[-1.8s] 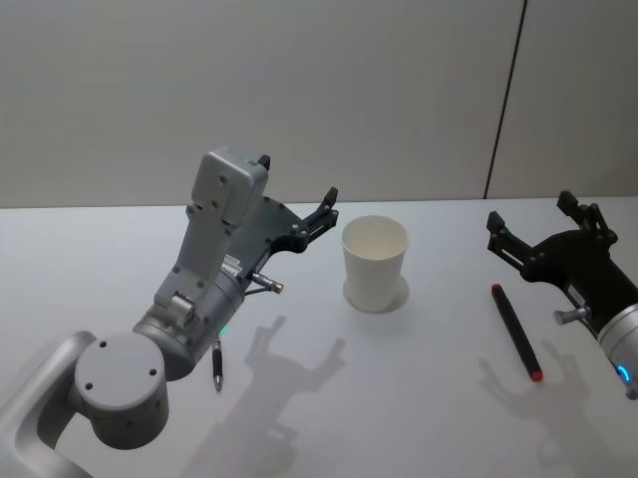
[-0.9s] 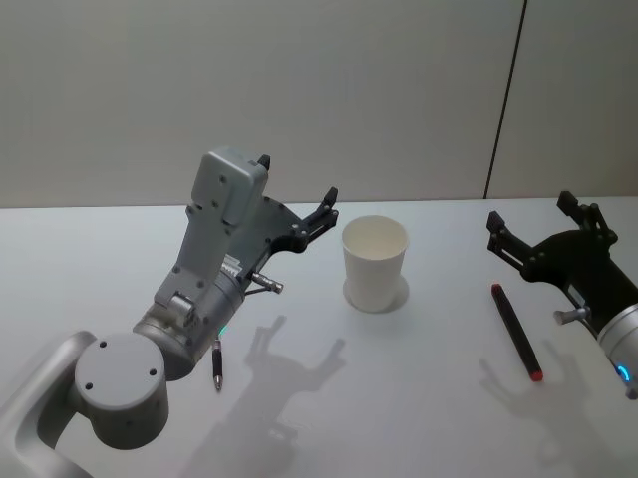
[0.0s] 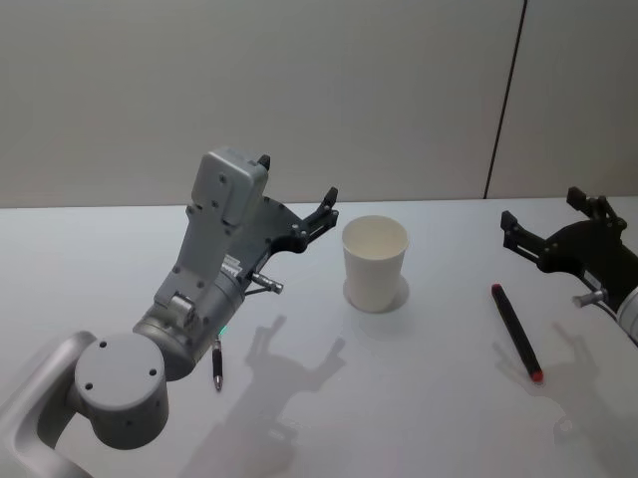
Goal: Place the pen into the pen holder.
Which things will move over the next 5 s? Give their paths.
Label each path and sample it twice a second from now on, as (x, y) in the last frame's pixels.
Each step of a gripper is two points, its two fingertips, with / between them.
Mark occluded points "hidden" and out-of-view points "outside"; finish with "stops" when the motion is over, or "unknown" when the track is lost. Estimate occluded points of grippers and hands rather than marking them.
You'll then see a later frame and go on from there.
robot's right gripper: (503, 222)/(566, 197) (504, 233)/(565, 209) (505, 247)/(564, 225) (503, 259)/(561, 241) (492, 272)/(549, 256) (489, 281)/(545, 267) (487, 285)/(543, 272) (482, 290)/(537, 279) (476, 293)/(529, 284) (485, 295)/(516, 289) (500, 298)/(509, 296)

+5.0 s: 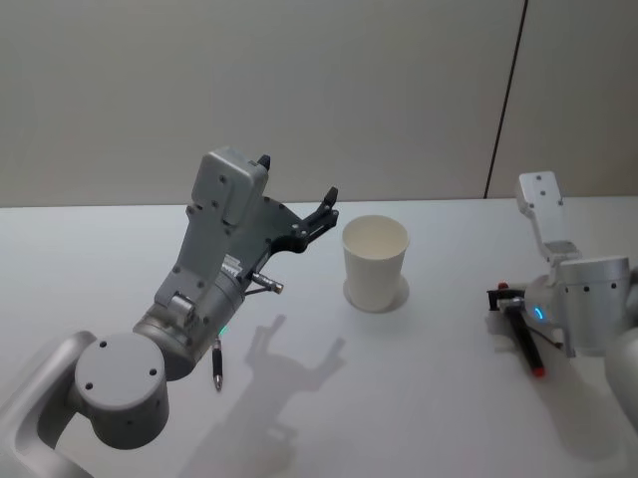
black marker with red ends: (520, 330) (516, 316) (512, 287) (506, 247) (488, 207) (458, 171) (413, 153) (393, 155) (378, 158) (379, 163) (378, 170)
robot's right gripper: (500, 298)/(509, 296) (496, 287)/(505, 286) (492, 251)/(501, 250) (489, 206)/(498, 204) (476, 160)/(486, 158) (443, 123)/(453, 119) (394, 108)/(403, 104) (368, 113)/(377, 109) (364, 118)/(374, 113) (365, 124)/(374, 119) (364, 132)/(373, 127)

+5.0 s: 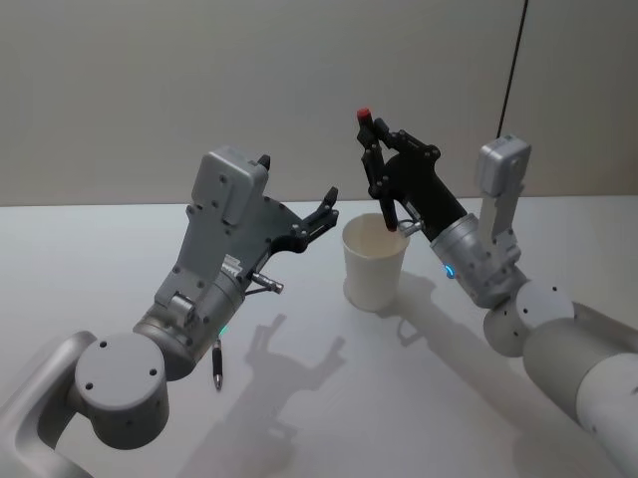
black marker with red ends: (378, 170) (378, 173) (378, 179) (362, 232) (364, 244) stops
robot's right gripper: (364, 132)/(373, 127) (365, 135)/(374, 130) (366, 136)/(375, 131) (356, 142)/(377, 130) (342, 151)/(390, 126) (349, 151)/(401, 125) (378, 140)/(429, 117) (408, 133)/(458, 112) (422, 139)/(471, 116) (442, 146)/(493, 123) (475, 154)/(528, 131)

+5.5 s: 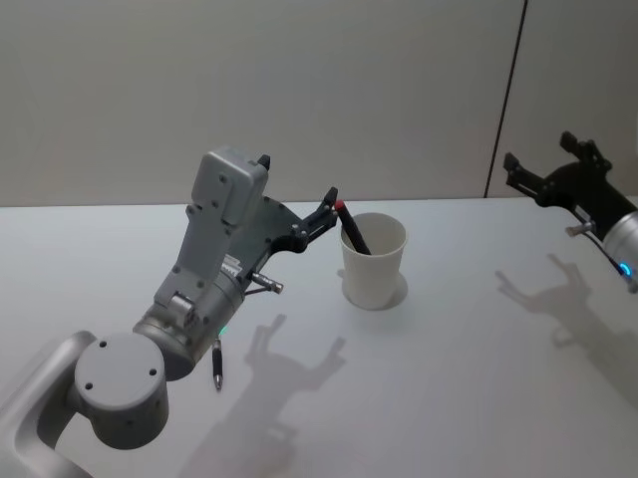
robot's left gripper: (264, 168)/(328, 200) (264, 168)/(328, 200) (264, 168)/(328, 200) (264, 168)/(328, 200) (258, 171)/(322, 202) (243, 191)/(308, 216) (242, 226)/(304, 248) (238, 259)/(298, 278) (230, 275)/(289, 292) (217, 294)/(275, 308) (208, 322)/(266, 334)
robot's right gripper: (505, 162)/(560, 140) (530, 177)/(586, 154) (547, 186)/(603, 163) (552, 190)/(609, 166) stops

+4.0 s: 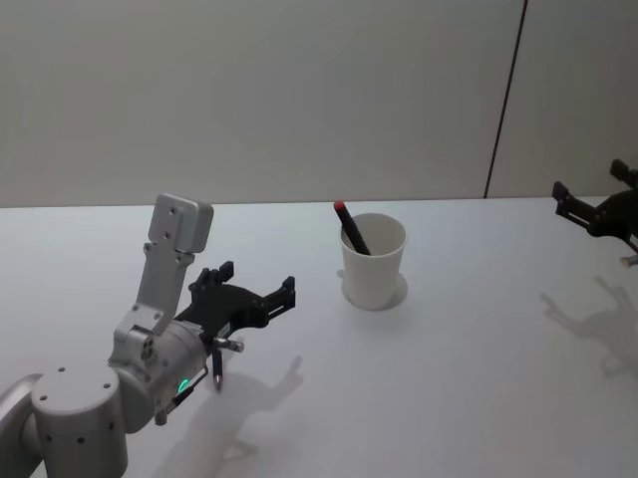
robot's left gripper: (230, 275)/(289, 292) (217, 294)/(275, 308) (208, 322)/(266, 334) (201, 342)/(258, 353) (191, 351)/(249, 362) (188, 352)/(245, 365) (185, 353)/(241, 366) (183, 353)/(238, 365) (189, 359)/(230, 368) (201, 370)/(215, 373) (204, 375)/(212, 377)

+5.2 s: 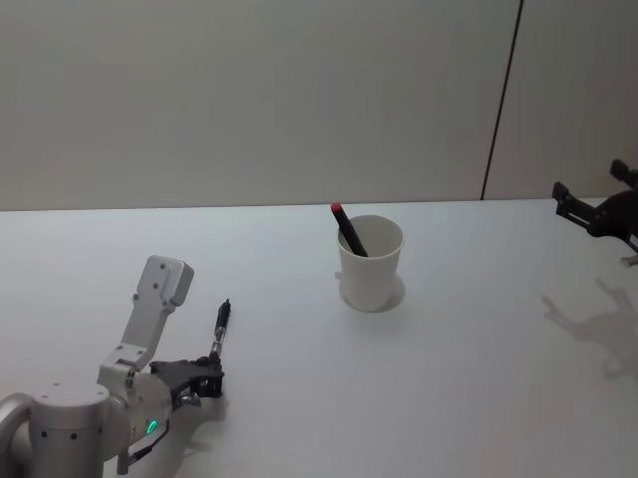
black and silver ballpoint pen: (217, 345) (205, 312) (192, 279) (215, 244) (247, 207) (283, 183) (324, 172) (363, 165) (397, 164) (426, 166) (458, 185)
robot's left gripper: (202, 375)/(210, 377) (185, 357)/(194, 359) (171, 317)/(179, 320) (188, 272)/(196, 275) (220, 237)/(228, 242) (256, 217)/(264, 223) (293, 208)/(301, 215) (328, 203)/(335, 211) (360, 198)/(367, 206) (388, 197)/(394, 205) (418, 215)/(423, 224)

